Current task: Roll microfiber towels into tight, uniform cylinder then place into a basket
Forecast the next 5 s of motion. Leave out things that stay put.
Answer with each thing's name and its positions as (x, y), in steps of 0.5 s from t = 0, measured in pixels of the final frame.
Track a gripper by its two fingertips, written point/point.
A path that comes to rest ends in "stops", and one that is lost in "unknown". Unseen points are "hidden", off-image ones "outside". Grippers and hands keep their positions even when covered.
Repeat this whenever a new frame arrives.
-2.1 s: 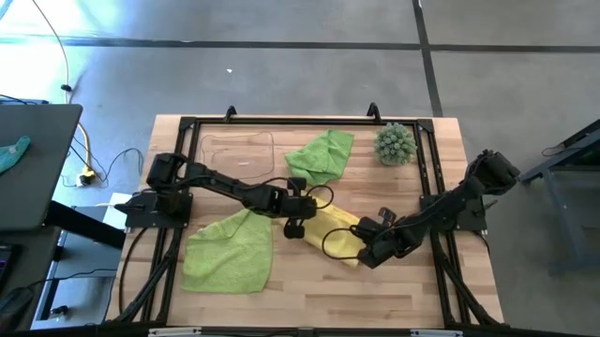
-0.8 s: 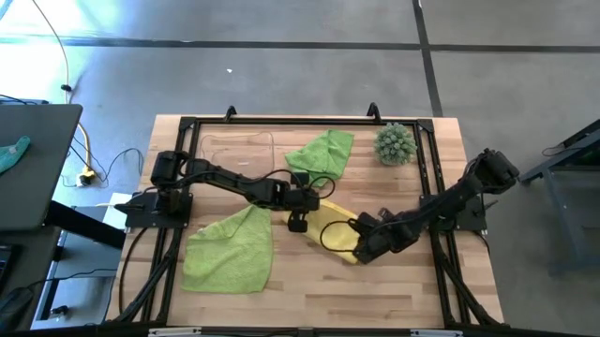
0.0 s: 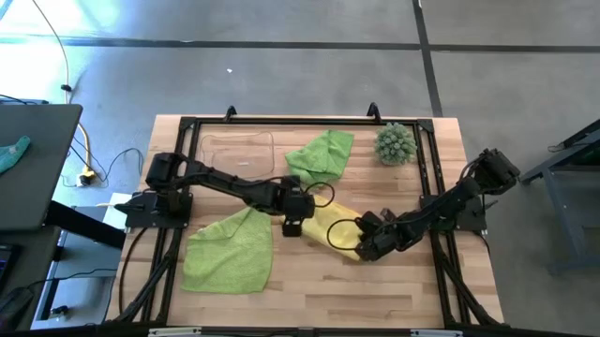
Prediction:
robot's left gripper: (300, 204)/(300, 210) (288, 228)/(288, 235) (290, 234)/(289, 241) (294, 217)/(294, 223) (292, 226)/(293, 232) (299, 214)/(300, 220) (292, 224)/(292, 230) (300, 244)/(300, 250) (296, 218)/(297, 224) (296, 247)/(296, 254) (300, 245)/(297, 251)
robot's right gripper: (359, 235)/(363, 230) (360, 232)/(364, 226) (360, 230)/(364, 225) (359, 231)/(363, 226) (361, 225)/(365, 220) (354, 239)/(357, 234) (360, 232)/(364, 227) (365, 215)/(369, 209) (338, 235)/(343, 231) (347, 224)/(351, 219) (347, 254)/(348, 246)

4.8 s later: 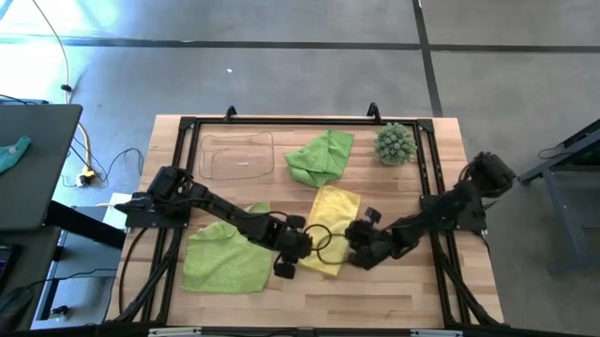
yellow microfiber towel: (330, 229) (331, 229) (331, 229) (331, 230) (331, 230) (331, 232) (330, 238) (328, 242) (329, 239) (327, 236) (326, 233)
robot's left gripper: (304, 248)/(302, 255) (299, 250)/(294, 254) (302, 257)/(295, 261) (306, 260)/(298, 263) (302, 261)/(301, 263) (303, 262)/(302, 262) (304, 270)/(304, 271) (310, 266)/(310, 267) (309, 258)/(309, 258) (308, 256)/(308, 256) (306, 253)/(306, 253)
robot's right gripper: (344, 238)/(346, 232) (339, 266)/(339, 257) (336, 283)/(333, 270) (343, 284)/(340, 272) (337, 277)/(335, 267) (335, 271)/(334, 266) (339, 281)/(339, 280) (340, 286)/(340, 286) (341, 278)/(341, 278) (343, 277)/(344, 272) (341, 277)/(342, 273)

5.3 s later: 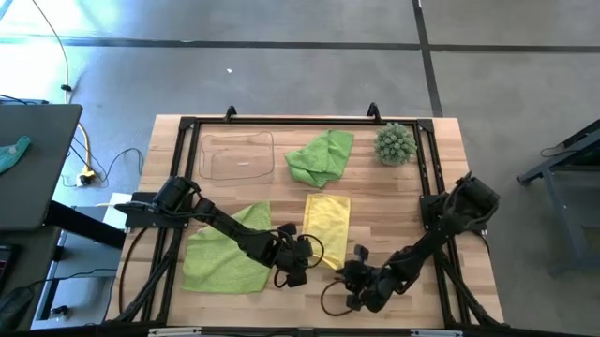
robot's left gripper: (306, 253)/(306, 253) (307, 250)/(307, 251) (303, 244)/(304, 253) (309, 257)/(307, 267) (309, 249)/(307, 260) (306, 253)/(306, 259) (306, 254)/(306, 259) (306, 255)/(306, 259) (306, 255)/(306, 259) (302, 267)/(302, 271) (299, 260)/(299, 265)
robot's right gripper: (334, 276)/(335, 271) (337, 262)/(339, 258) (339, 262)/(340, 258) (339, 262)/(340, 258) (339, 262)/(340, 258) (347, 269)/(348, 265) (340, 273)/(340, 267) (338, 270)/(339, 257) (338, 268)/(339, 259) (339, 266)/(340, 262) (334, 272)/(334, 272)

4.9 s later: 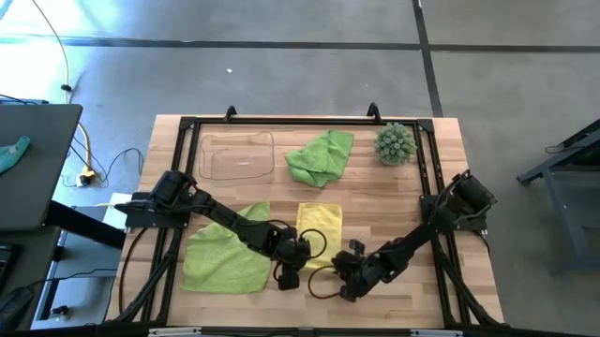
yellow microfiber towel: (319, 235) (319, 229) (316, 225) (314, 221) (312, 217) (312, 216) (313, 219) (315, 227) stops
robot's left gripper: (299, 263)/(299, 268) (296, 249)/(296, 256) (297, 248)/(296, 256) (298, 250)/(297, 257) (301, 239)/(301, 247) (300, 235)/(300, 237) (299, 243)/(299, 243) (304, 255)/(304, 255) stops
robot's right gripper: (335, 273)/(335, 272) (331, 262)/(331, 262) (330, 256)/(330, 255) (326, 254)/(326, 254) (326, 244)/(326, 244) (326, 244)/(327, 243) (338, 252)/(339, 247) (337, 273)/(336, 266) (330, 266)/(330, 257) (333, 257)/(332, 246) (339, 268)/(338, 256)

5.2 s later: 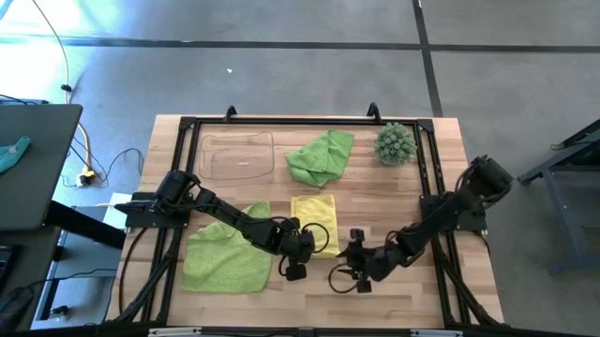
yellow microfiber towel: (315, 227) (314, 226) (315, 226) (316, 226) (316, 226) (314, 230) (310, 235) (309, 240) (309, 243) (314, 239) (318, 236)
robot's left gripper: (304, 252)/(304, 253) (304, 252)/(304, 253) (299, 249)/(299, 251) (294, 259)/(294, 266) (296, 250)/(295, 260) (299, 238)/(299, 248) (297, 250)/(297, 251) (291, 271)/(291, 272) (290, 274)/(290, 275) (294, 259)/(294, 260) (295, 252)/(295, 252)
robot's right gripper: (336, 269)/(335, 257) (332, 255)/(332, 244) (333, 253)/(333, 248) (332, 255)/(332, 255) (331, 254)/(331, 254) (331, 255)/(331, 254) (330, 256)/(330, 256) (328, 264)/(328, 264) stops

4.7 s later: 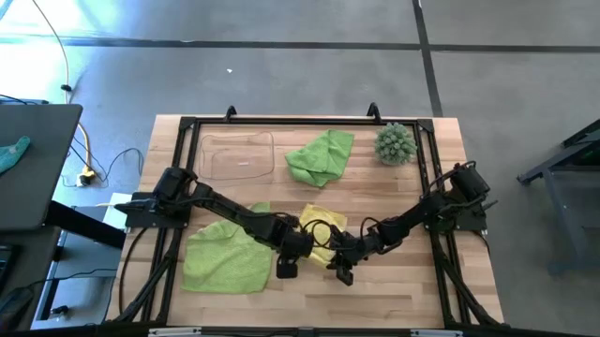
yellow microfiber towel: (318, 236) (318, 236) (312, 247) (312, 247) (313, 246) (313, 245) (314, 244) (321, 248) stops
robot's left gripper: (296, 251)/(296, 252) (293, 258)/(293, 259) (288, 271)/(288, 271) (289, 270)/(289, 271) (289, 270)/(289, 270) (292, 270)/(292, 271) (293, 263)/(293, 268) (286, 249)/(284, 255) (303, 257)/(303, 260) (294, 270)/(290, 279) (300, 256)/(296, 264)
robot's right gripper: (328, 268)/(328, 268) (331, 270)/(331, 266) (334, 279)/(331, 270) (328, 290)/(324, 281) (323, 279)/(320, 271) (326, 276)/(325, 267) (329, 271)/(330, 271) (334, 277)/(334, 277) (338, 278)/(338, 278) (334, 275)/(334, 275) (332, 272)/(332, 271)

